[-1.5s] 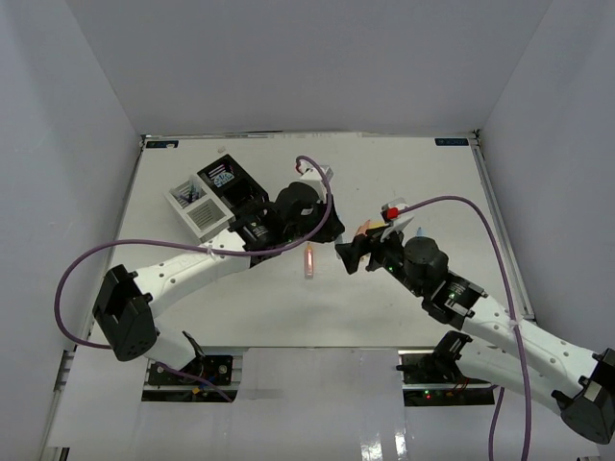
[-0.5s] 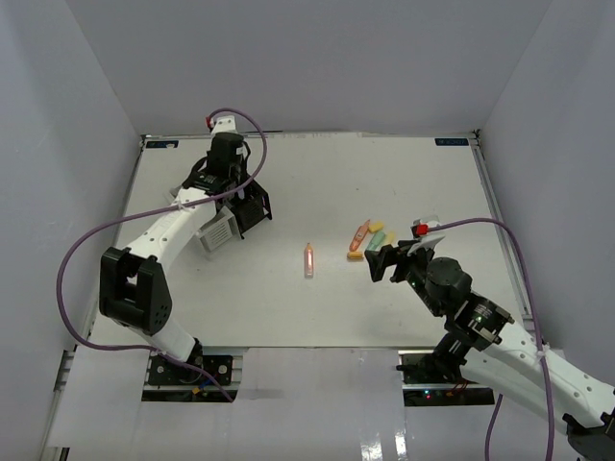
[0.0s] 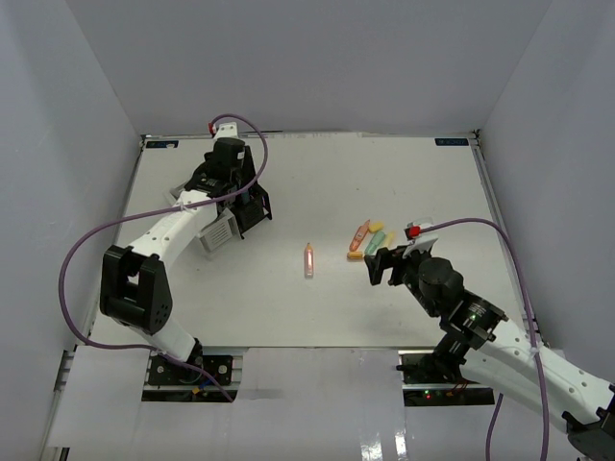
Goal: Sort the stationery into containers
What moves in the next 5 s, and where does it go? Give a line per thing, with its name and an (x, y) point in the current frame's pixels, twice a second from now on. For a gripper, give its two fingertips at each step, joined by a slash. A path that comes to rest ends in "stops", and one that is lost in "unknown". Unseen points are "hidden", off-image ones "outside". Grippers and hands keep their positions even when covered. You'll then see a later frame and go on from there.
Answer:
orange highlighter with pinkish barrel: (308, 260) (308, 260) (308, 260) (308, 260) (308, 260) (308, 260) hidden (312, 234) (313, 242) (314, 242) (320, 239)
robot's left gripper: (227, 179)/(249, 176) (238, 187)/(269, 183) (282, 239)/(312, 237) (291, 264)/(318, 263) (299, 263)/(316, 263) (307, 264)/(314, 265) (305, 243)/(312, 245) (310, 238)/(316, 242) (313, 240)/(319, 245) stops
robot's right gripper: (366, 256)/(397, 247) (374, 255)/(405, 251) (376, 259)/(407, 257) (375, 263)/(405, 260) (374, 265)/(405, 262) (371, 268)/(401, 263) (347, 253)/(377, 242) (321, 237)/(347, 227) (310, 230)/(334, 221) (308, 228)/(324, 222) (312, 226)/(316, 224)

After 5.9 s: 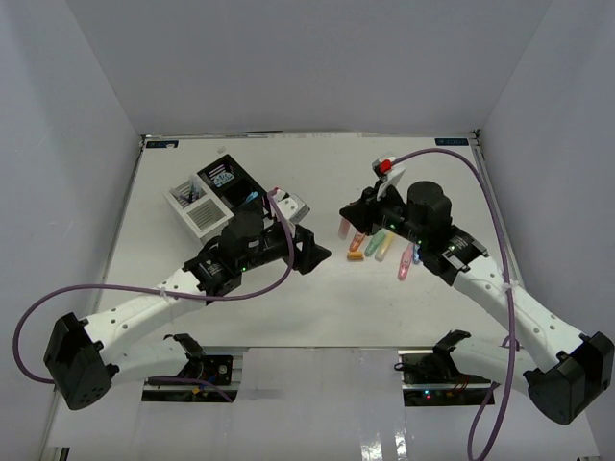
orange highlighter with pinkish barrel: (345, 224) (341, 224) (337, 224) (333, 224) (332, 223) (332, 222) (332, 222) (332, 222) (328, 223) (309, 222) (286, 218)
robot's left gripper: (314, 235)/(330, 251) (319, 224)/(329, 243) (333, 226)/(338, 248) (338, 225)/(341, 244) (340, 227)/(341, 240) (340, 229)/(341, 238) (340, 233)/(340, 238) (340, 233)/(341, 238) (337, 236)/(338, 240) (322, 244)/(324, 248) (285, 232)/(289, 234)
robot's right gripper: (340, 210)/(344, 207) (333, 218)/(334, 213) (329, 219)/(329, 214) (328, 218)/(328, 212) (327, 218)/(327, 213) (327, 217)/(327, 212) (327, 217)/(327, 212) (327, 216)/(327, 212) (327, 229)/(329, 207) (342, 233)/(356, 206) (349, 246)/(371, 227)

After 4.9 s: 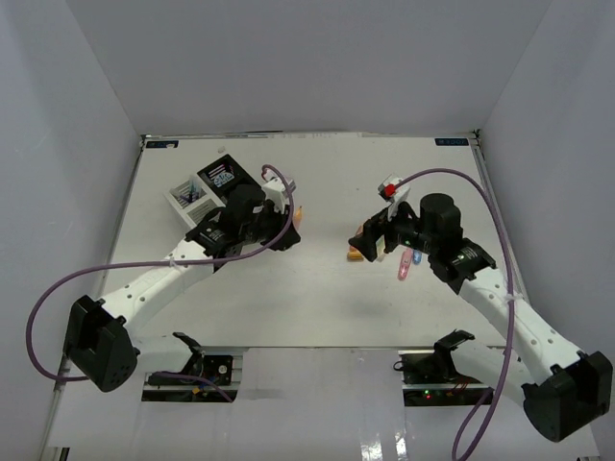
orange highlighter with pinkish barrel: (296, 221) (267, 221) (256, 223) (255, 222) (255, 222) (261, 223) (287, 221) (298, 234) (296, 242) (295, 241) (294, 238)
orange highlighter cap: (355, 255) (355, 255) hidden hidden hidden hidden (329, 191) (320, 196) (310, 207) (307, 214) (305, 215)
robot's left gripper: (296, 236)/(299, 238) (263, 238)/(267, 240) (255, 236)/(259, 237) (254, 236)/(259, 237) (254, 236)/(259, 237) (261, 237)/(265, 239) (298, 231)/(300, 235) (308, 245)/(308, 250) stops
robot's right gripper: (349, 239)/(371, 218) (339, 261)/(356, 238) (348, 265)/(357, 245) (353, 262)/(357, 252) (353, 261)/(356, 253) (342, 247)/(345, 241) (331, 195)/(335, 189) (312, 200)/(314, 193) (309, 207)/(309, 199) (304, 220)/(303, 213) (301, 218)/(300, 211)

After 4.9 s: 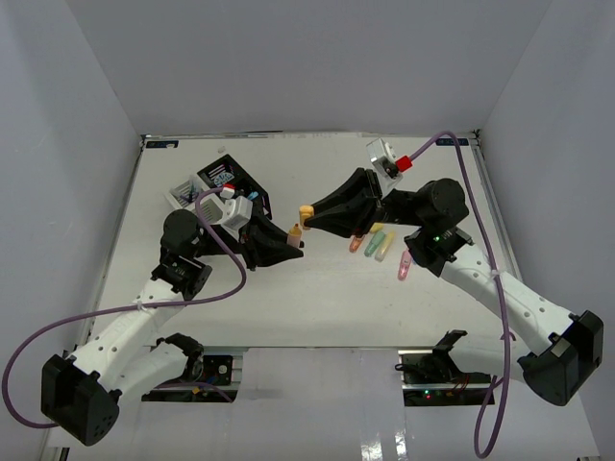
orange highlighter with pinkish barrel: (294, 238) (293, 236) (293, 235) (292, 233) (291, 232) (296, 222) stops
orange highlighter cap: (307, 216) (300, 214) (295, 213) (291, 215) (292, 218) (297, 209) (297, 212) (295, 216) (296, 215) stops
robot's left gripper: (304, 246)/(304, 251) (303, 244)/(303, 250) (303, 242)/(303, 248) (303, 242)/(303, 248) (302, 241)/(302, 246) (307, 231)/(307, 236) (306, 237)/(306, 242) stops
robot's right gripper: (303, 218)/(302, 211) (296, 217)/(295, 209) (294, 213)/(293, 205) (288, 216)/(287, 209) (289, 220)/(289, 213) (293, 212)/(292, 205) (294, 216)/(294, 209) (292, 219)/(292, 212) stops

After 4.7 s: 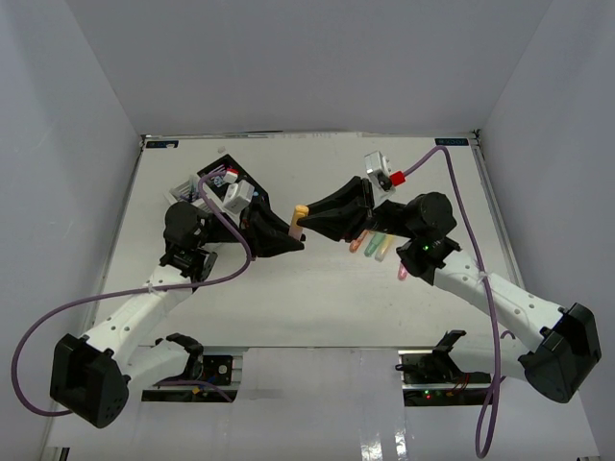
orange highlighter cap: (300, 214) (300, 213) (297, 222) (294, 227) (293, 226) (294, 222) (295, 218) (295, 217) stops
robot's left gripper: (305, 237)/(304, 242) (305, 237)/(305, 241) (302, 245)/(301, 250) (301, 252)/(300, 256) (299, 249)/(298, 254) (300, 242)/(299, 247) (301, 239)/(301, 244) stops
robot's right gripper: (295, 220)/(295, 213) (295, 220)/(295, 213) (294, 226)/(294, 219) (293, 233)/(293, 226) (293, 250)/(293, 234) (306, 260)/(309, 229) (298, 229)/(304, 194) (281, 217)/(285, 187) (280, 214)/(282, 187) (277, 211)/(277, 193) (276, 209)/(276, 201)

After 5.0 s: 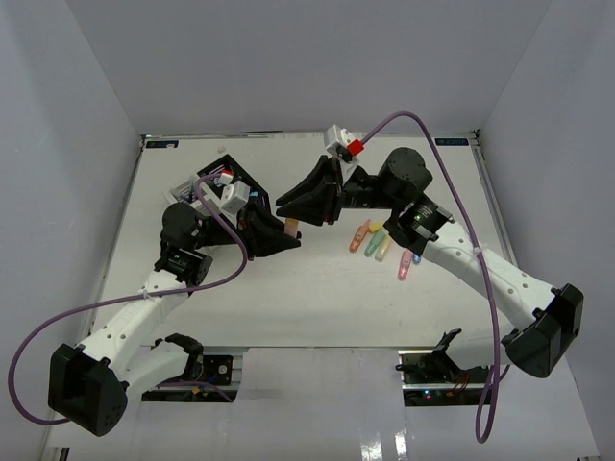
orange highlighter with pinkish barrel: (291, 225) (295, 224) (298, 221) (299, 218) (299, 218) (299, 218) (295, 224) (290, 225) (291, 224) (286, 220) (275, 209)
orange highlighter cap: (293, 213) (298, 212) (301, 209) (302, 206) (302, 206) (304, 206) (300, 213) (293, 215) (295, 214) (290, 208) (278, 197)
robot's left gripper: (301, 236)/(301, 241) (304, 235)/(303, 240) (307, 232)/(306, 237) (307, 230)/(306, 234) (307, 230)/(306, 234) (307, 231)/(306, 235) (299, 239)/(298, 244) (297, 236)/(298, 241) (298, 236)/(299, 241) (299, 242)/(300, 246) (295, 222)/(301, 246)
robot's right gripper: (276, 209)/(276, 201) (281, 211)/(281, 203) (283, 208)/(283, 200) (283, 206)/(283, 197) (283, 207)/(284, 198) (285, 208)/(286, 199) (283, 236)/(286, 212) (290, 246)/(295, 217) (295, 247)/(301, 218) (286, 225)/(292, 203) (280, 214)/(282, 206)

